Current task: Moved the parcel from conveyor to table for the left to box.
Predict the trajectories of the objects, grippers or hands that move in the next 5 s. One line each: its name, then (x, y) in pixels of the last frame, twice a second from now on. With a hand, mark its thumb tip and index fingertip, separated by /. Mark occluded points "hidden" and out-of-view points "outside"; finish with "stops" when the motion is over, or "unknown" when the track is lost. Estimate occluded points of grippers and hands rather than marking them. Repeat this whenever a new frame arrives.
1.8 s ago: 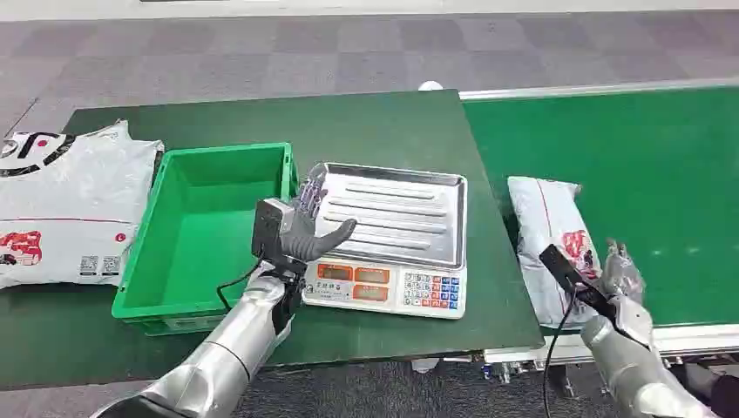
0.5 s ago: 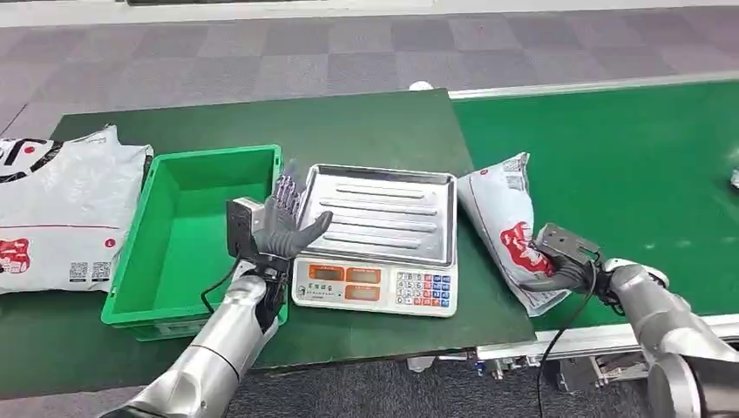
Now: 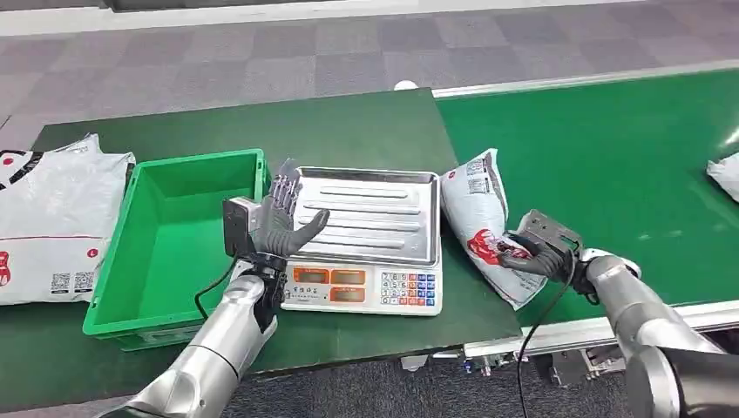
white parcel with red print: (490, 227) (495, 225) (496, 223) (495, 223) (519, 179) (563, 144) (540, 124) (456, 119) (383, 141) (368, 159) (381, 171)
white parcel with faded red print: (729, 178) (730, 182) (730, 186) (728, 188) (729, 193) (728, 196) (727, 199) (725, 201) (724, 203) stops
left robot hand: (327, 212)/(291, 163) (323, 212)/(286, 162) (321, 211)/(284, 162) (321, 211)/(284, 162) (324, 208)/(287, 158) (327, 208)/(289, 159) (332, 207)/(294, 158) (340, 201)/(301, 154) (358, 199)/(315, 151) (366, 196)/(324, 156) (370, 197)/(337, 163)
right robot hand: (500, 259)/(509, 233) (490, 241)/(508, 220) (485, 233)/(507, 214) (485, 232)/(507, 214) (511, 209)/(540, 189) (548, 193)/(581, 174) (532, 171)/(561, 153) (459, 163)/(485, 143) (393, 185)/(413, 161) (363, 212)/(390, 180) (371, 213)/(407, 178)

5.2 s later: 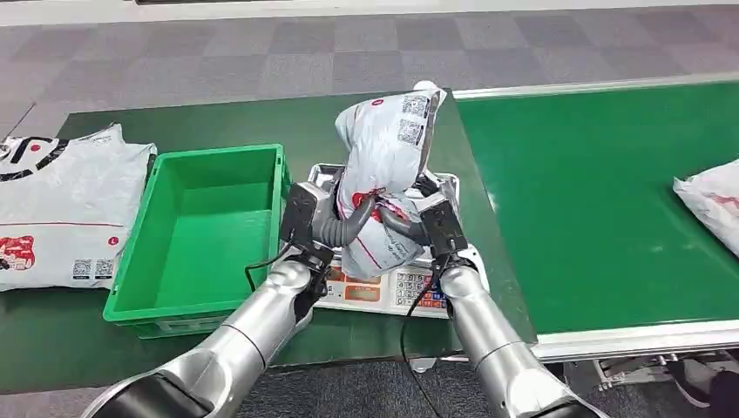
white parcel with red print: (386, 178) (348, 178) (248, 158) (193, 169) (189, 194) (237, 176) (238, 172) stops
white parcel with faded red print: (722, 209) (721, 211) (718, 215) (716, 218) (714, 222) (710, 225) (707, 228) (703, 231) (698, 233) (694, 235) (689, 236)
left robot hand: (373, 199)/(345, 165) (337, 185)/(316, 154) (246, 165)/(217, 129) (203, 159)/(171, 129) (206, 188)/(211, 154) (247, 204)/(246, 165) (290, 196)/(278, 144) (334, 187)/(311, 124) (352, 192)/(318, 138) (362, 200)/(324, 148) (366, 209)/(330, 156)
right robot hand: (380, 209)/(417, 174) (471, 200)/(530, 154) (483, 202)/(532, 162) (490, 216)/(539, 176) (495, 216)/(544, 173) (494, 222)/(544, 177) (481, 213)/(531, 167) (469, 204)/(517, 157) (454, 203)/(502, 158) (446, 205)/(494, 160) (442, 209)/(489, 163)

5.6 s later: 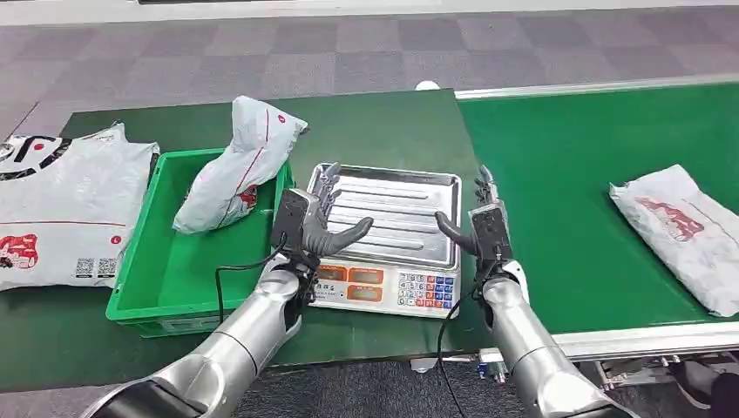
white parcel with faded red print: (684, 238) (678, 239) (673, 239) (668, 240) (663, 240) (658, 241) (654, 241) (649, 242) (647, 242) (644, 241) (640, 241)
right robot hand: (438, 214)/(483, 166) (439, 216)/(485, 168) (439, 218)/(486, 171) (440, 220)/(488, 174) (440, 223)/(490, 177) (447, 223)/(498, 178) (525, 256)/(587, 197) (566, 265)/(628, 218) (604, 280)/(665, 242) (620, 283)/(680, 255) (622, 279)/(683, 255)

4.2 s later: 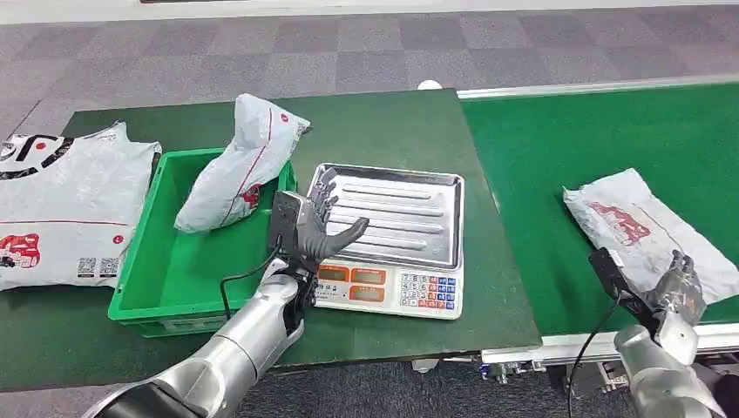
white parcel with faded red print: (647, 241) (643, 241) (638, 241) (633, 242) (627, 242) (620, 242) (612, 244) (605, 247) (596, 249) (582, 247) (567, 246)
left robot hand: (367, 221)/(333, 170) (364, 219)/(330, 170) (360, 216)/(325, 171) (360, 217)/(324, 170) (357, 216)/(323, 170) (357, 216)/(322, 170) (356, 216)/(322, 170) (353, 217)/(321, 170) (350, 217)/(319, 170) (348, 218)/(315, 171) (345, 218)/(311, 172)
right robot hand: (617, 285)/(677, 252) (621, 282)/(681, 258) (621, 275)/(683, 251) (620, 271)/(684, 246) (616, 267)/(677, 242) (613, 267)/(672, 242) (605, 277)/(647, 259) (597, 286)/(630, 262) (592, 289)/(619, 256) (594, 267)/(618, 237) (597, 245)/(617, 217)

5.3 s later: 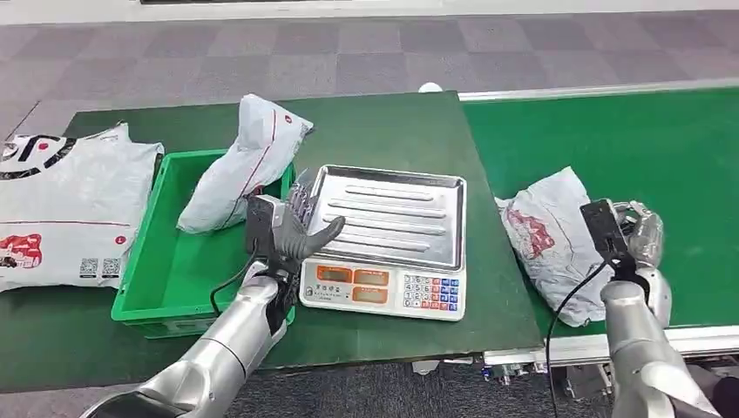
white parcel with faded red print: (559, 245) (556, 245) (554, 246) (546, 247) (541, 248) (535, 243) (529, 237) (529, 226) (539, 209) (539, 180) (525, 134)
right robot hand: (598, 232)/(617, 206) (577, 255)/(601, 221) (555, 277)/(586, 236) (543, 288)/(572, 247) (534, 293)/(556, 251) (527, 280)/(550, 242) (519, 262)/(545, 231) (524, 244)/(549, 214) (546, 224)/(566, 188) (557, 191)/(574, 150) (551, 137)/(568, 95)

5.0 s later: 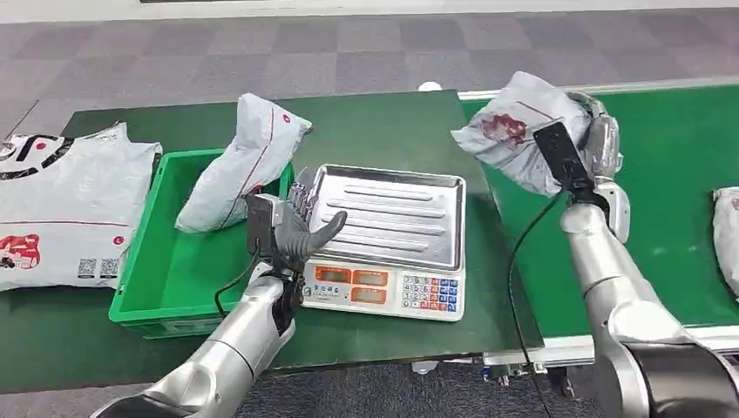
white parcel with faded red print: (525, 134) (406, 150) (385, 159) (389, 210) (398, 225) (399, 226) (400, 227) (402, 227) (412, 237) (409, 238) (398, 214)
crumpled white parcel with red print: (730, 237) (727, 241) (725, 246) (723, 249) (719, 252) (717, 254) (715, 256) (712, 257) (710, 261) (707, 262) (703, 262)
left robot hand: (345, 214)/(307, 170) (348, 214)/(309, 170) (348, 214)/(311, 171) (351, 210)/(316, 167) (345, 209)/(311, 166) (364, 225)/(333, 170) (382, 241)/(356, 175) (412, 252)/(396, 189) (419, 284)/(428, 234) (418, 274)/(431, 233) (409, 241)/(423, 188)
right robot hand: (551, 137)/(568, 95) (432, 152)/(436, 95) (389, 165)/(386, 122) (421, 193)/(449, 127) (436, 221)/(479, 134) (455, 208)/(500, 139) (474, 196)/(521, 143) (461, 192)/(505, 146) (457, 178)/(497, 130) (454, 172)/(495, 122) (453, 172)/(495, 124)

